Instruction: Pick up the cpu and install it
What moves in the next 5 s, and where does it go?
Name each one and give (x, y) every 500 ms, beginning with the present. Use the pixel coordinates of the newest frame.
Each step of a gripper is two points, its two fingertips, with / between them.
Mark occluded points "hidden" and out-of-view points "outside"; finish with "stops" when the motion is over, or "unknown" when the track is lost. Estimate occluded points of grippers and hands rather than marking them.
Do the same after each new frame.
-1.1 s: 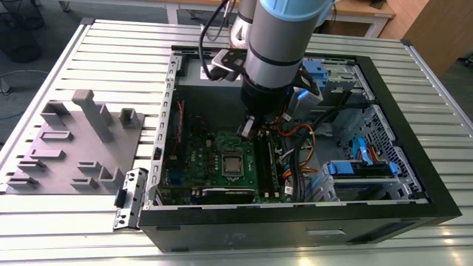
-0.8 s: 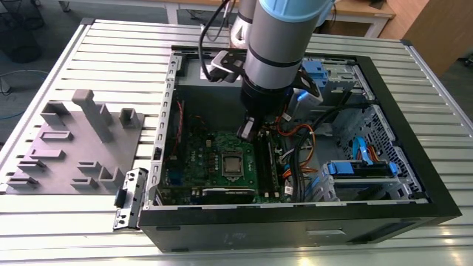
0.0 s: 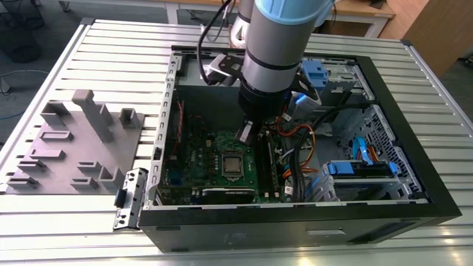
gripper: (250, 145)/(250, 145) (249, 148)/(249, 149) (248, 151)/(248, 152) (247, 152)/(247, 153) (247, 153)/(247, 153) (247, 153)/(247, 153) (247, 156)/(247, 156) (247, 159)/(247, 159) stops

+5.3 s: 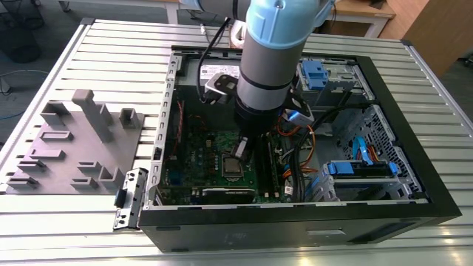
gripper: (247, 160)/(246, 160) (246, 161)/(246, 161) (245, 163)/(245, 164) (245, 166)/(245, 166) (245, 167)/(245, 167) (246, 169)/(246, 169) (246, 170)/(246, 170) (247, 170)/(247, 170) (248, 170)/(248, 170) stops

